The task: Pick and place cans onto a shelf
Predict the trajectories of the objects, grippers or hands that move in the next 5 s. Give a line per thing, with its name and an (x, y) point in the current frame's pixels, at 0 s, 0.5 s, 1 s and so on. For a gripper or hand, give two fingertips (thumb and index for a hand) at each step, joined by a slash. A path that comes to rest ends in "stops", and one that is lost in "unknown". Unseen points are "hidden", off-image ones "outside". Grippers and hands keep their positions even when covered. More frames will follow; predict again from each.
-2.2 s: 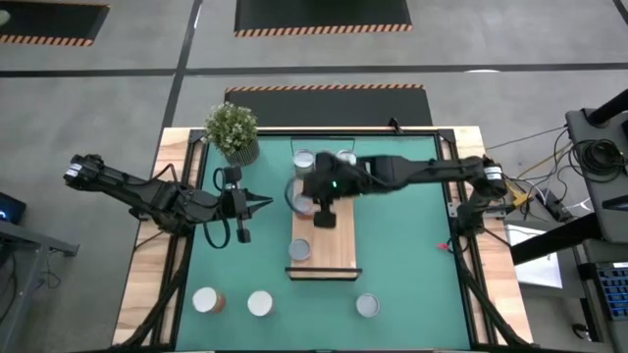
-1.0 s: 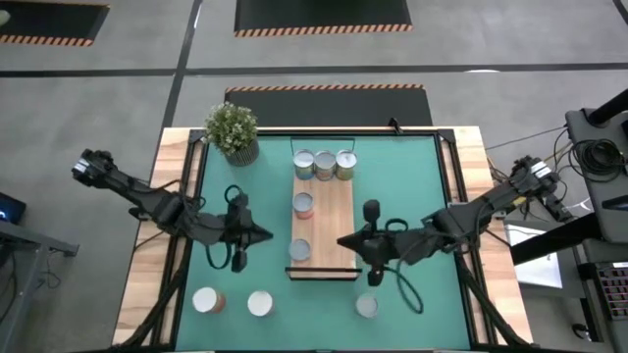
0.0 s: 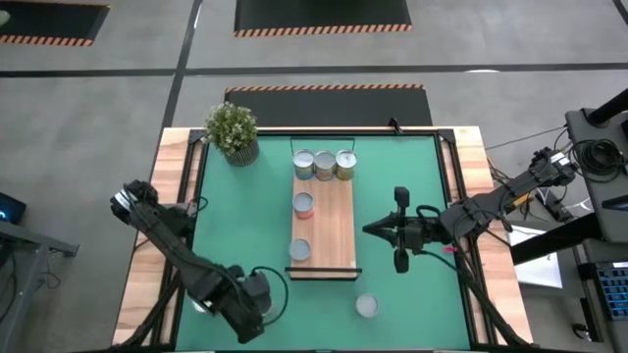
robot's left gripper: (252, 307)/(254, 313) (249, 291)/(256, 314) (255, 290)/(263, 315) stops

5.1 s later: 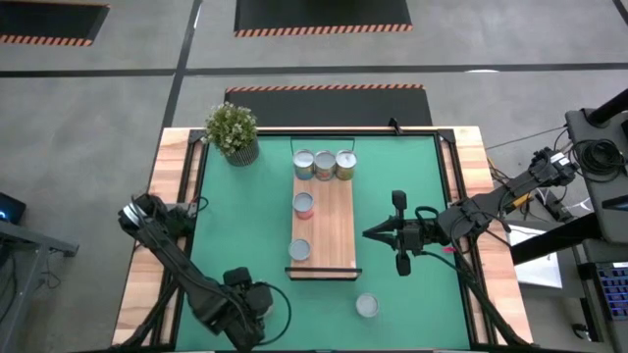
tin can with yellowish label: (261, 304) (273, 281) (286, 259) (301, 231) (313, 210) hidden hidden hidden hidden hidden (334, 227)
robot's left gripper: (255, 294)/(261, 317) (245, 291)/(251, 317) (263, 267)/(267, 296) (291, 203)/(297, 229) (311, 194)/(315, 218) (328, 201)/(329, 225) (334, 209)/(335, 231) (332, 212)/(333, 233) (334, 210)/(335, 234) (335, 205)/(334, 230) (307, 222)/(307, 242)
robot's right gripper: (363, 234)/(363, 234) (363, 234)/(363, 234) (363, 234)/(363, 234) (367, 232)/(367, 232) (377, 226)/(377, 226) (380, 225)/(380, 225) (380, 225)/(380, 225) (380, 225)/(380, 225) (380, 225)/(380, 225) (380, 225)/(380, 225) (373, 224)/(373, 224)

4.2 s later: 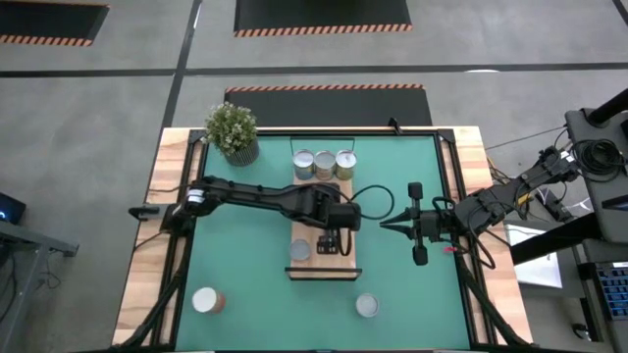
tin can with yellowish label: hidden hidden (334, 227) (334, 227) (334, 227) (333, 218) (330, 201) (329, 192) (329, 190) (329, 189) (319, 186)
robot's left gripper: (336, 209)/(336, 234) (326, 218)/(323, 241) (295, 213)/(298, 230) (271, 197)/(275, 208) stops
robot's right gripper: (380, 225)/(380, 225) (379, 225)/(379, 225) (365, 228)/(365, 228) (343, 225)/(343, 225) (337, 220)/(337, 220) (334, 215)/(334, 215) (334, 194)/(334, 194) (329, 181)/(329, 181) (330, 177)/(330, 177) (350, 187)/(350, 187) (333, 183)/(333, 183)

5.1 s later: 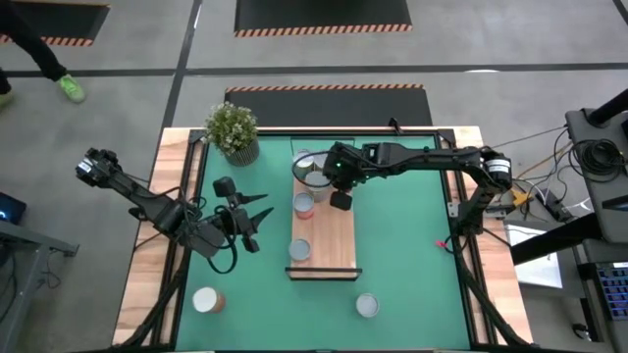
tin can with yellowish label: (317, 185) (313, 184) (309, 183) stops
hand on the left: outside outside outside outside outside outside outside outside outside (65, 157)/(76, 160) (77, 169)/(88, 171)
robot's left gripper: (268, 195)/(272, 206) (268, 195)/(272, 206) (268, 195)/(272, 206) (268, 195)/(272, 206) (268, 195)/(272, 206) (268, 197)/(273, 208) (267, 236)/(269, 246) (236, 288)/(243, 294) (218, 304)/(230, 312) (190, 297)/(210, 311) (194, 297)/(214, 310)
robot's right gripper: (331, 182)/(331, 182) (329, 184)/(329, 184) (321, 183)/(321, 183) (316, 181)/(316, 181) (317, 178)/(317, 178) (323, 201)/(323, 201) (345, 201)/(345, 201) stops

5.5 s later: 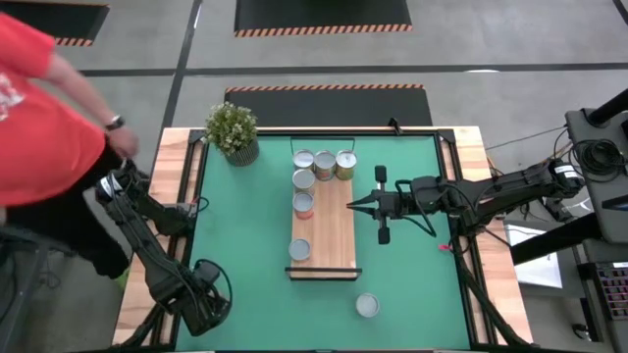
tin can with red and orange label: hidden hidden hidden hidden hidden hidden hidden hidden (239, 268) (279, 221) (316, 215)
hand on the left: (120, 157)/(129, 159) (114, 144)/(124, 148) (81, 120)/(91, 124) outside outside outside outside outside (65, 131)/(57, 142) (35, 98)/(29, 106) outside
hand on the right: outside outside outside outside outside outside outside outside outside (77, 12)/(83, 14) (45, 12)/(55, 13)
robot's left gripper: (192, 296)/(212, 309) (191, 296)/(214, 311) (194, 299)/(214, 314) (192, 296)/(212, 311) (192, 294)/(212, 309) (194, 295)/(214, 310) (192, 300)/(208, 312) (196, 303)/(211, 320) (227, 259)/(240, 279) (258, 209)/(269, 230) (299, 199)/(306, 222)
robot's right gripper: (347, 206)/(347, 206) (347, 206)/(347, 206) (347, 206)/(347, 206) (347, 206)/(347, 206) (347, 207)/(347, 206) (347, 207)/(347, 207) (347, 207)/(347, 207) (347, 207)/(347, 207) (350, 206)/(350, 206) (361, 203)/(361, 203) (378, 198)/(378, 198)

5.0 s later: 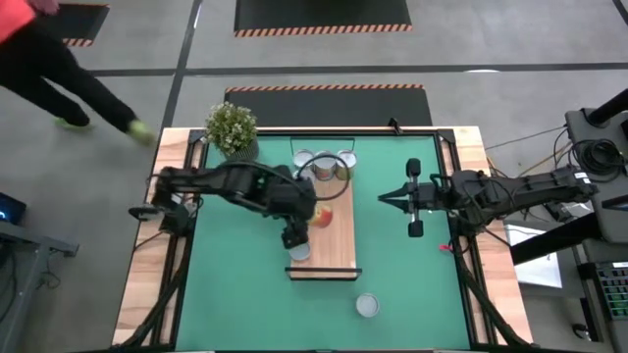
tin can with red and orange label: (316, 215) (330, 216) hidden hidden hidden hidden hidden hidden hidden hidden (334, 223)
robot's left gripper: (299, 199)/(306, 222) (314, 202)/(320, 225) (320, 207)/(324, 228) (324, 208)/(329, 230) (325, 208)/(330, 230) (330, 208)/(334, 230) (330, 211)/(334, 232) (331, 210)/(334, 233) (339, 207)/(339, 232) (335, 210)/(332, 235) (317, 212)/(316, 235)
robot's right gripper: (378, 198)/(378, 198) (380, 198)/(380, 198) (380, 198)/(380, 198) (380, 198)/(380, 198) (380, 199)/(380, 199) (380, 199)/(380, 199) (380, 199)/(380, 199) (380, 199)/(380, 199) (380, 199)/(380, 199) (377, 199)/(377, 199) (358, 205)/(358, 205)

